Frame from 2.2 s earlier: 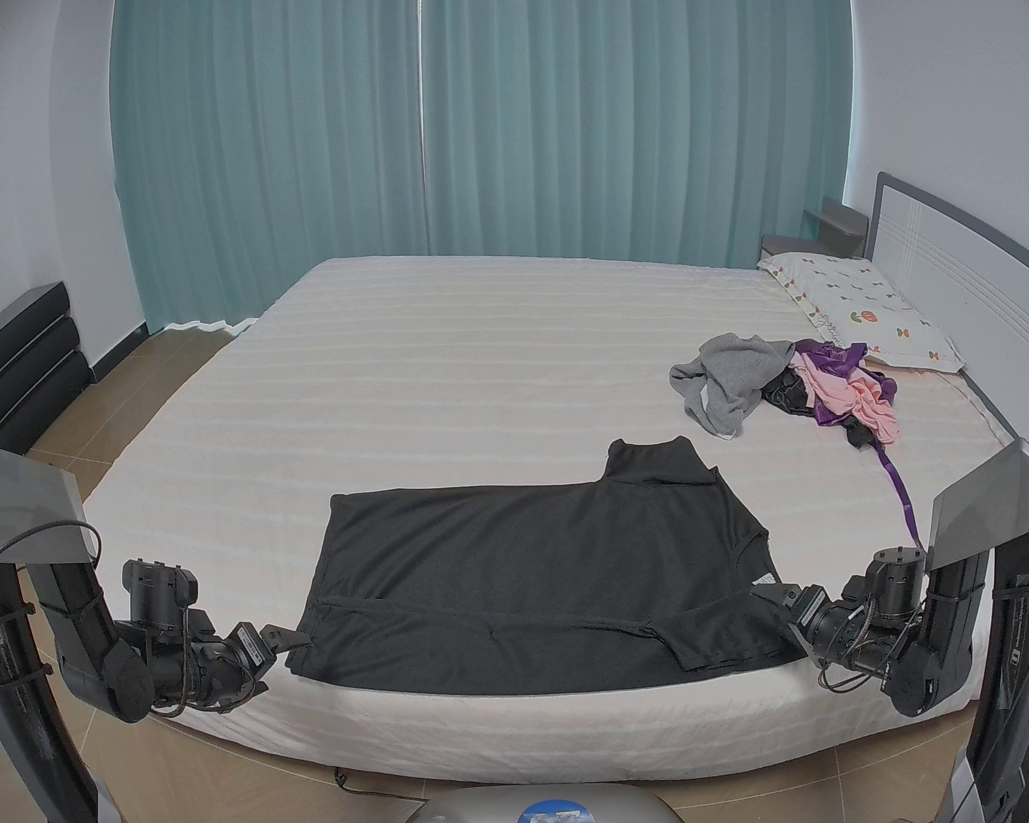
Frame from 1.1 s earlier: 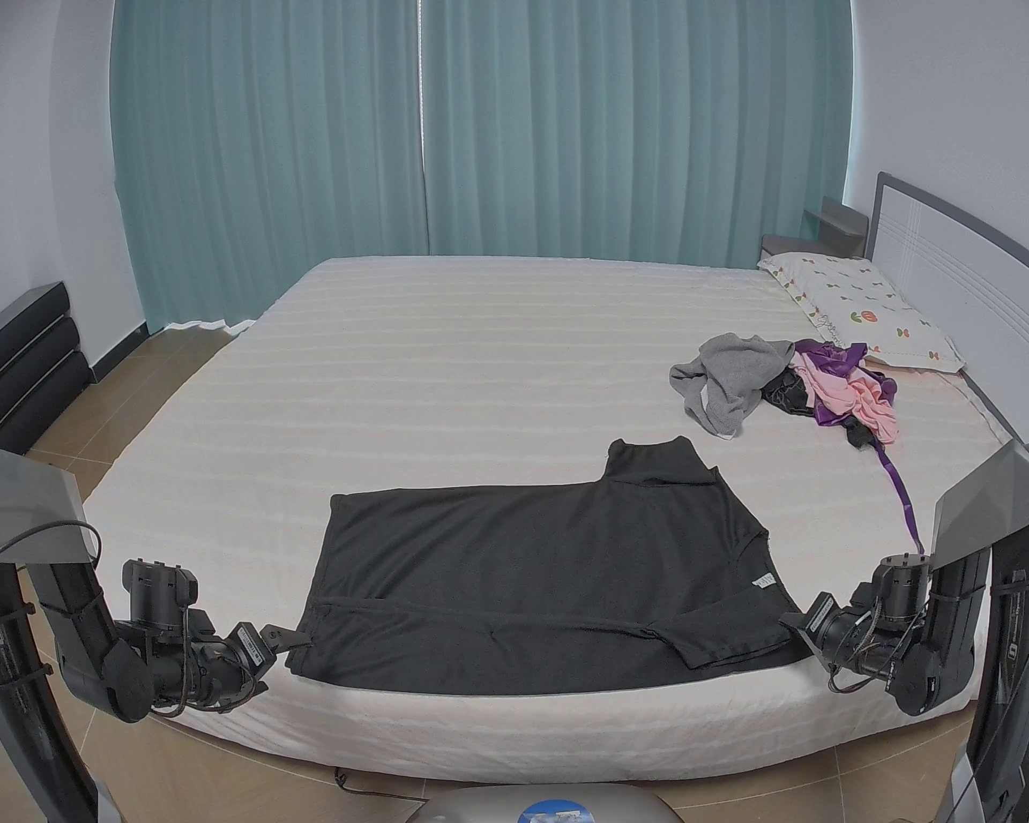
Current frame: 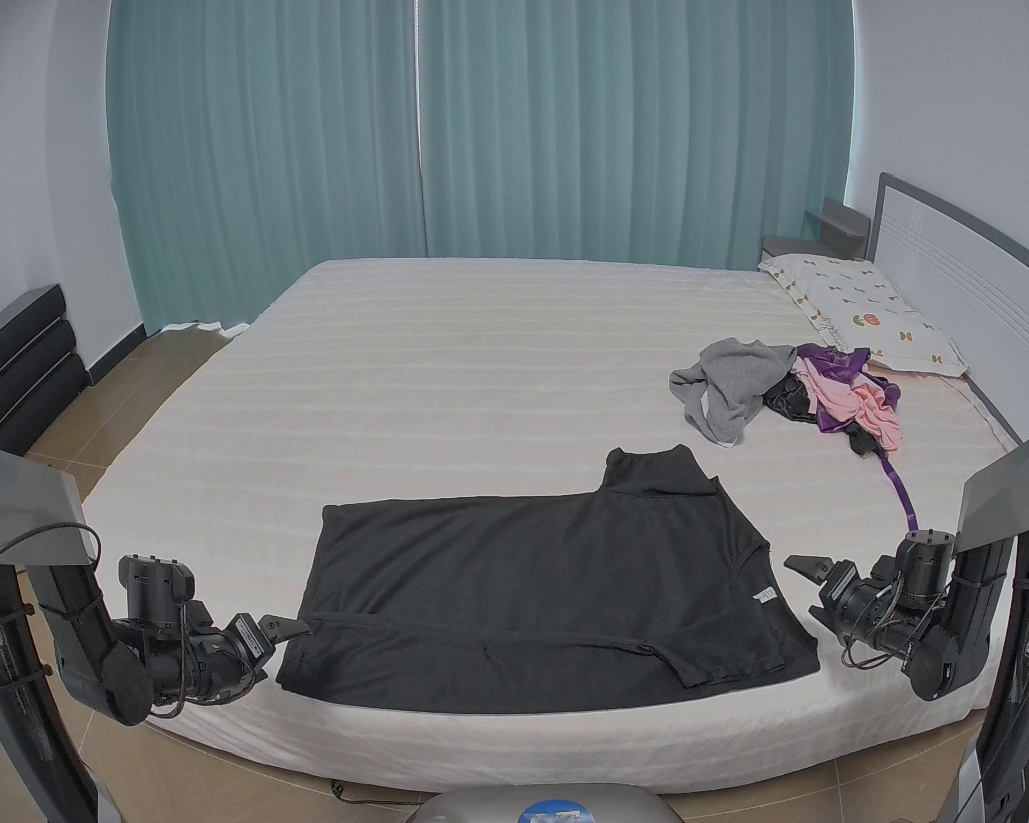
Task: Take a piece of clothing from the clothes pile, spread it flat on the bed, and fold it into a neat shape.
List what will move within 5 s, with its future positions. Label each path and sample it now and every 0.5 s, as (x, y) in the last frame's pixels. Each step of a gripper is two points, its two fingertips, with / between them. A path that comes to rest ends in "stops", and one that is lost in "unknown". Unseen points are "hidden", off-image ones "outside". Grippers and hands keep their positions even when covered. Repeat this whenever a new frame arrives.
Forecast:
black T-shirt: (555, 595) (555, 608) (556, 624) (556, 637) stops
robot's left gripper: (265, 674)/(307, 630) (265, 667)/(305, 621) (266, 664)/(304, 617) (269, 630)/(304, 579) (285, 530)/(319, 478) (300, 539)/(338, 496) (309, 551)/(349, 511) (322, 545)/(340, 529) (316, 528)/(318, 526) stops
robot's right gripper: (789, 564)/(812, 611) (788, 565)/(812, 612) (787, 569)/(810, 615) (784, 567)/(806, 615) (779, 577)/(799, 625) (767, 587)/(790, 634) (766, 588)/(788, 635) (768, 586)/(790, 633) (773, 561)/(796, 607) (734, 509)/(768, 544) (703, 505)/(747, 525)

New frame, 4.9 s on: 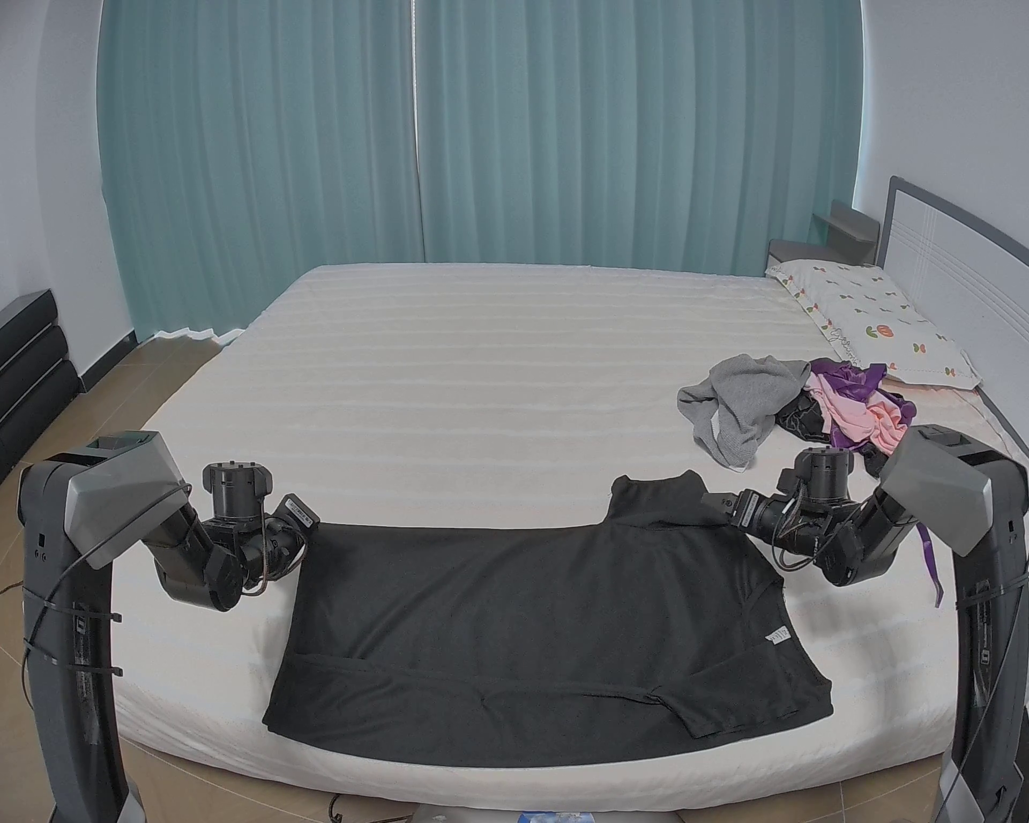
robot's left gripper: (309, 527)/(311, 525) (309, 527)/(311, 524) (309, 526)/(311, 523) (308, 525)/(310, 522) (308, 526)/(310, 523) (305, 526)/(307, 524) (305, 524)/(307, 521) (305, 508)/(307, 505) (297, 496)/(299, 493) (298, 504)/(299, 502) (288, 510)/(290, 508)
robot's right gripper: (706, 502)/(749, 523) (720, 523)/(754, 540) (752, 543)/(754, 544) (754, 550)/(762, 554) (731, 528)/(770, 547) (704, 510)/(744, 527) (727, 519)/(729, 520) (737, 480)/(740, 482) (748, 467)/(750, 468) (752, 479)/(754, 480) (772, 495)/(774, 496)

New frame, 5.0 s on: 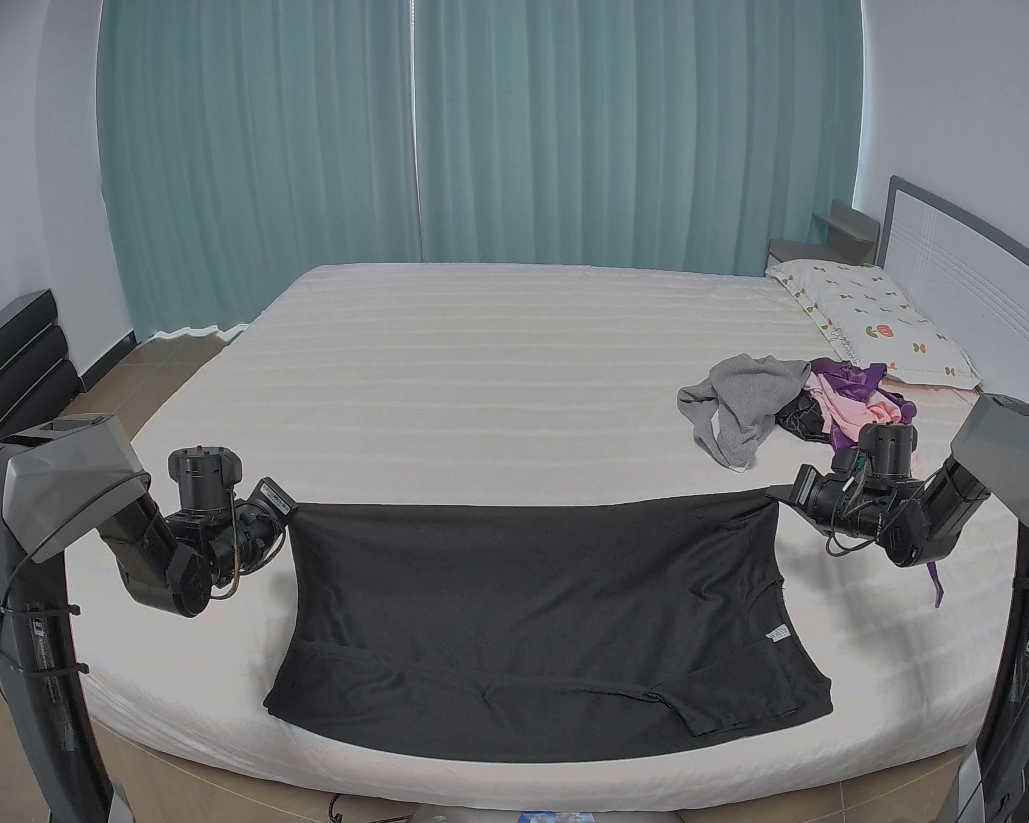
black T-shirt: (545, 624) (551, 652) (556, 666) stops
robot's left gripper: (288, 510)/(290, 508) (280, 557)/(282, 554) (282, 614)/(284, 612) (260, 625)/(300, 577) (273, 596)/(313, 547) (300, 602)/(322, 581) (287, 581)/(289, 578) stops
robot's right gripper: (772, 495)/(774, 496) (783, 553)/(785, 554) (783, 609)/(787, 611) (773, 575)/(805, 605) (763, 559)/(792, 595) (760, 568)/(791, 604) (760, 572)/(792, 608) (761, 569)/(784, 594) (777, 572)/(778, 574) (783, 568)/(786, 572) (763, 544)/(791, 583)

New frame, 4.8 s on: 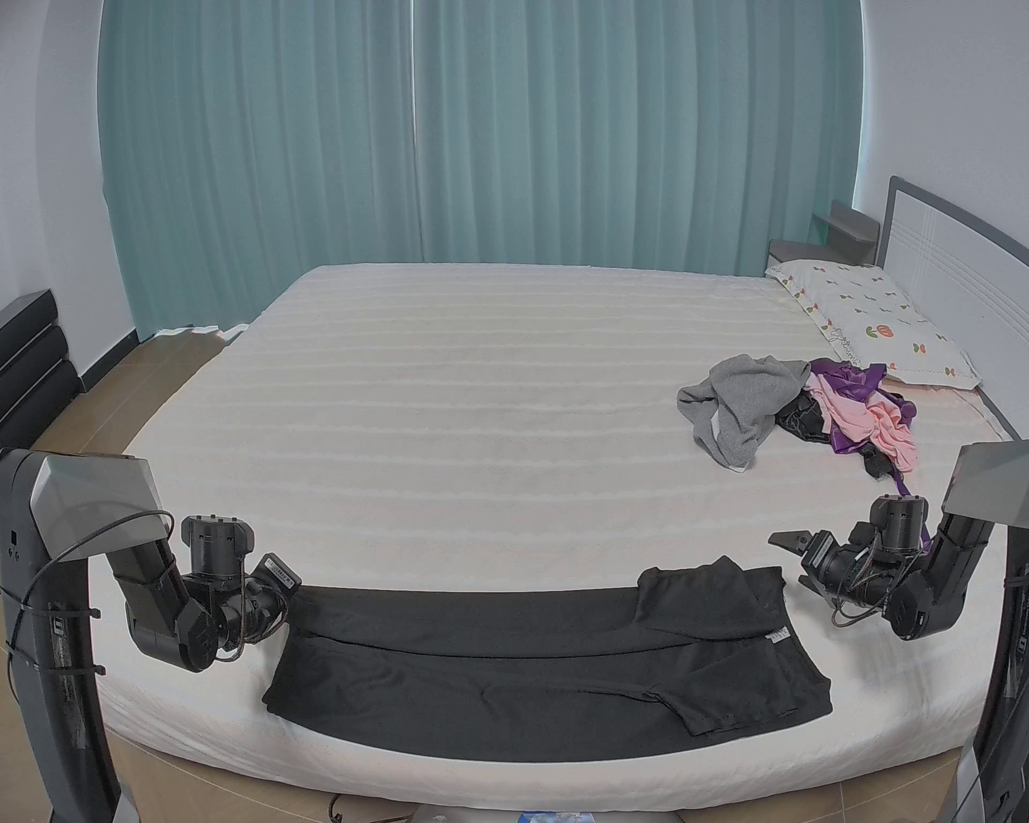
robot's left gripper: (289, 589)/(291, 586) (289, 589)/(291, 586) (290, 588)/(292, 586) (290, 588)/(292, 585) (290, 590)/(292, 587) (263, 608)/(300, 557) (279, 612)/(324, 566) (296, 604)/(299, 601) (280, 585)/(282, 582) stops
robot's right gripper: (773, 542)/(802, 581) (740, 572)/(775, 598) (749, 603)/(760, 608) (769, 616)/(771, 617) (752, 612)/(786, 628) (752, 609)/(786, 628) (752, 609)/(786, 629) (755, 605)/(789, 627) (763, 598)/(801, 633) (743, 595)/(784, 634) (738, 607)/(782, 644)

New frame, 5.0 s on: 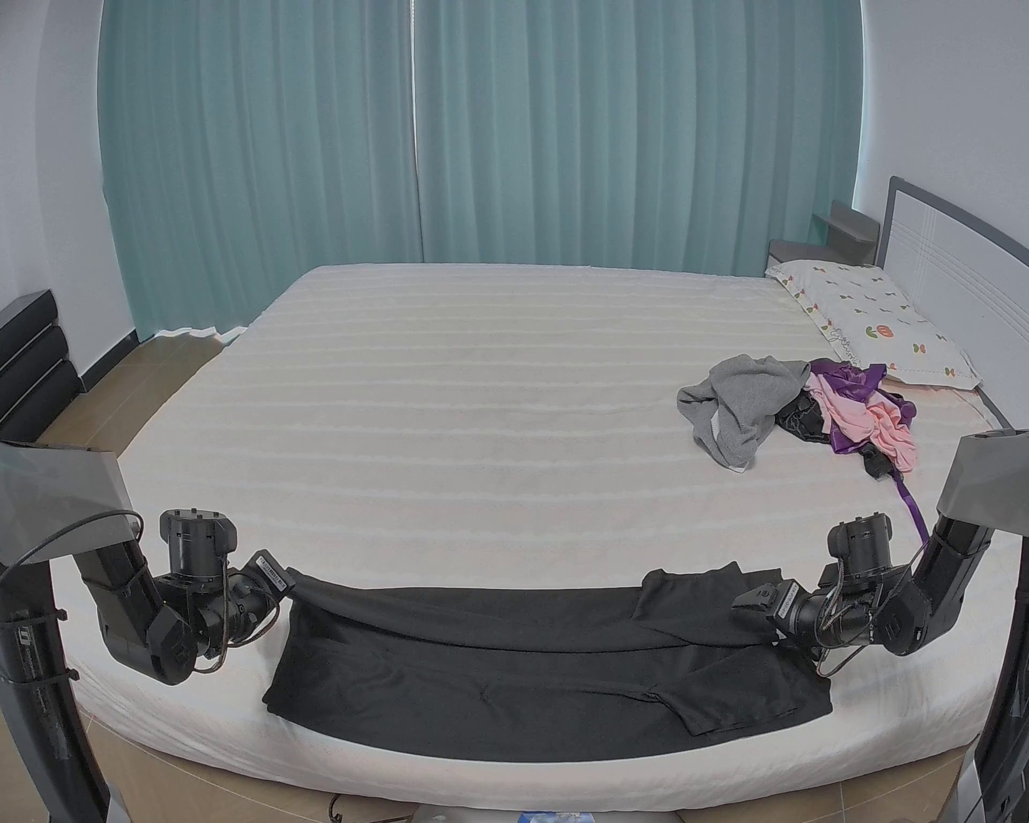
robot's left gripper: (281, 584)/(284, 581) (282, 583)/(285, 581) (283, 559)/(285, 556) (275, 536)/(276, 533) (273, 584)/(275, 581) (278, 611)/(280, 609) (279, 623)/(282, 621) (280, 626)/(283, 624) (261, 646)/(308, 613) (272, 612)/(313, 573) (302, 599)/(307, 596)
robot's right gripper: (737, 607)/(781, 644) (760, 614)/(762, 616) (762, 556)/(764, 559) (765, 555)/(767, 558) (771, 587)/(774, 589) (774, 603)/(777, 605) (779, 618)/(782, 619) (781, 626)/(784, 628) (760, 610)/(808, 634) (777, 561)/(811, 599) (774, 567)/(804, 607)

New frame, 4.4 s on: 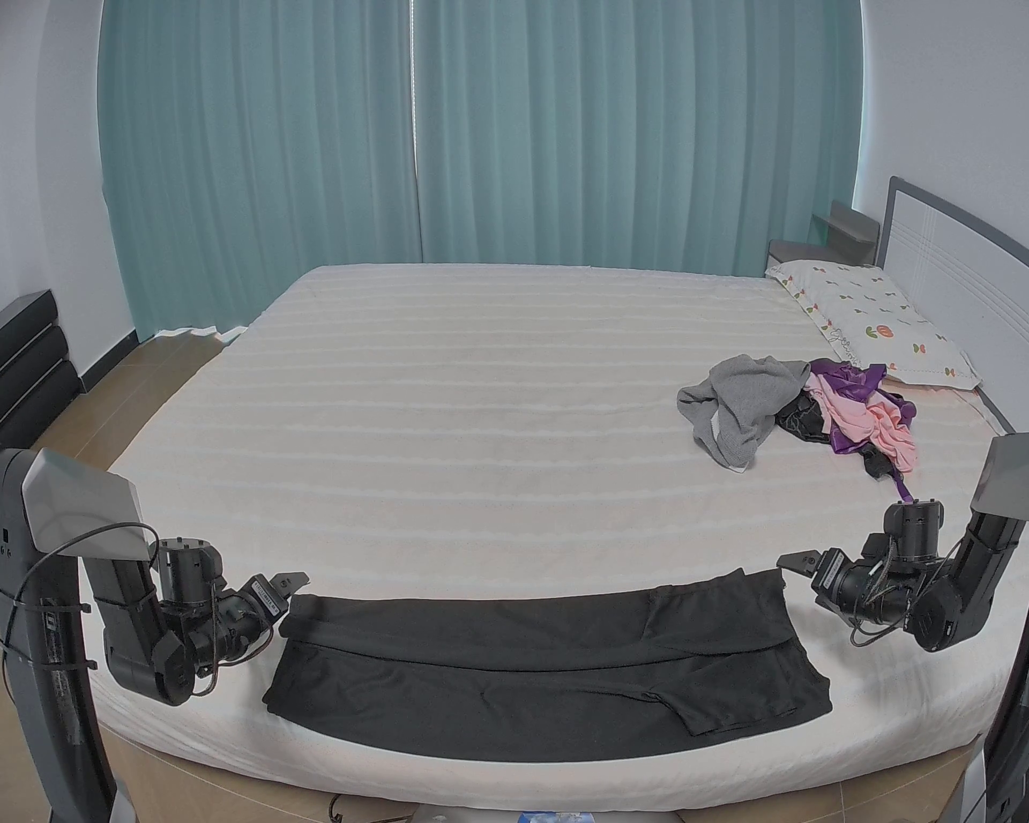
black T-shirt: (553, 670) (551, 670) (550, 669) (548, 669) (548, 669) (549, 668) (550, 667) (550, 667) (551, 654) (551, 643) (549, 641)
robot's left gripper: (264, 619)/(305, 580) (294, 601)/(318, 585) (286, 586)/(289, 584) (286, 588)/(288, 586) (288, 590)/(291, 588) (289, 592)/(291, 590) (280, 603)/(301, 586) (262, 621)/(299, 582) (263, 632)/(302, 593) (269, 660)/(313, 626) (278, 670)/(281, 669)
robot's right gripper: (780, 565)/(818, 601) (774, 565)/(805, 605) (772, 571)/(803, 611) (771, 561)/(802, 600) (764, 574)/(775, 585) (776, 573)/(778, 575) (771, 570)/(782, 582) (774, 540)/(799, 585) stops

